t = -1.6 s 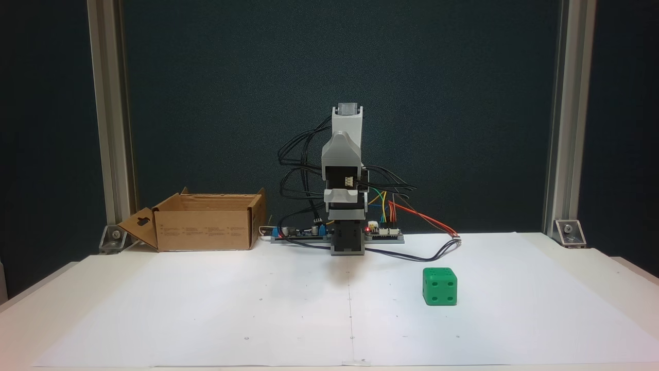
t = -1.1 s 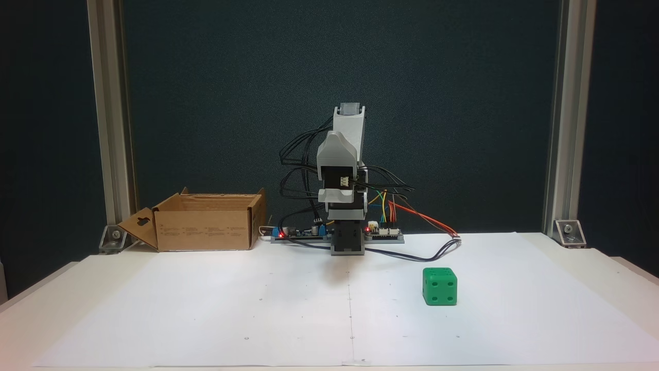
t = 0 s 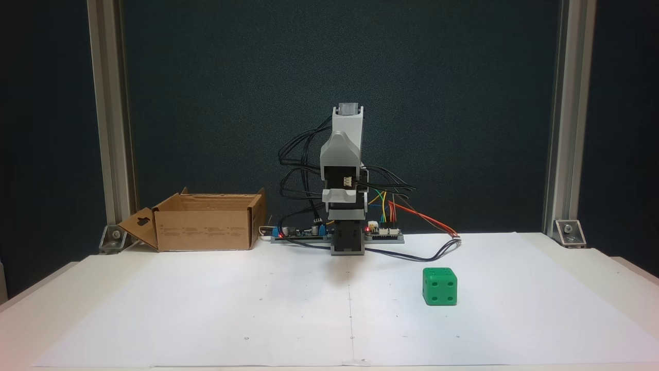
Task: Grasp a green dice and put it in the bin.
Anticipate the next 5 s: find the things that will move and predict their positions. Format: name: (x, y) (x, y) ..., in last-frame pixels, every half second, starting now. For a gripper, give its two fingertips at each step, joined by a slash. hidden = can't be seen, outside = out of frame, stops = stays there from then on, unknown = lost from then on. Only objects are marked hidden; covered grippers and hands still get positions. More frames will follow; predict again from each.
gripper: (341, 137)/(342, 181) (338, 158)/(340, 203) (323, 124)/(328, 171) (343, 145)/(348, 172) (384, 189)/(381, 188) (415, 198)/(411, 195) (426, 213)/(424, 207) (434, 220)/(432, 212) (442, 230)/(437, 220) (442, 250)/(438, 238) (442, 266)/(438, 253)

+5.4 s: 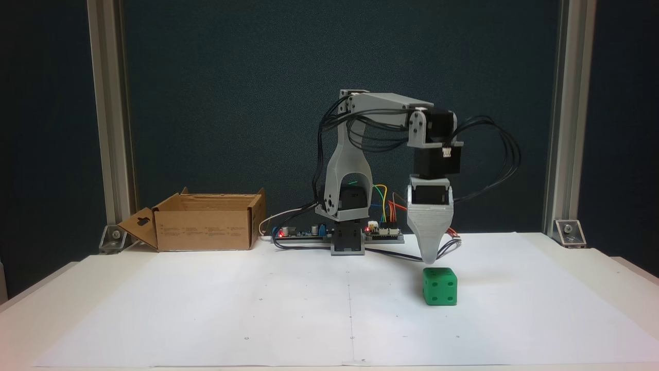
green dice: (440, 286) (440, 286) (440, 286) (440, 286) (440, 286) (440, 286) (440, 286) (438, 285) (387, 256) (324, 220) (259, 204)
gripper: (439, 270)/(435, 256) (442, 271)/(437, 259) (449, 276)/(443, 264) (450, 287)/(443, 272) (450, 305)/(444, 287) (447, 312)/(442, 295) (445, 313)/(441, 298) (441, 310)/(438, 300) (434, 283)/(432, 275) (335, 236)/(348, 234) (238, 222)/(256, 220)

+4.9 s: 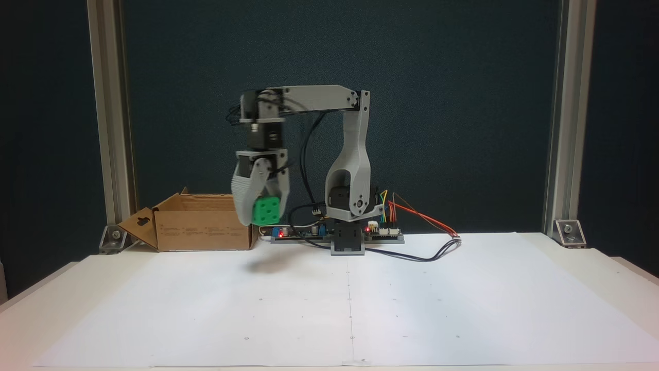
green dice: (267, 210) (227, 179) (214, 184) (212, 201) hidden hidden hidden hidden hidden hidden hidden
gripper: (247, 227)/(265, 225) (203, 182)/(221, 186) (195, 187)/(212, 190) (198, 207)/(214, 208) (180, 206)/(211, 209) (148, 123)/(180, 147) (306, 122)/(319, 156) (360, 139)/(363, 181) (334, 171)/(340, 214) (335, 160)/(339, 206) (337, 128)/(339, 172)

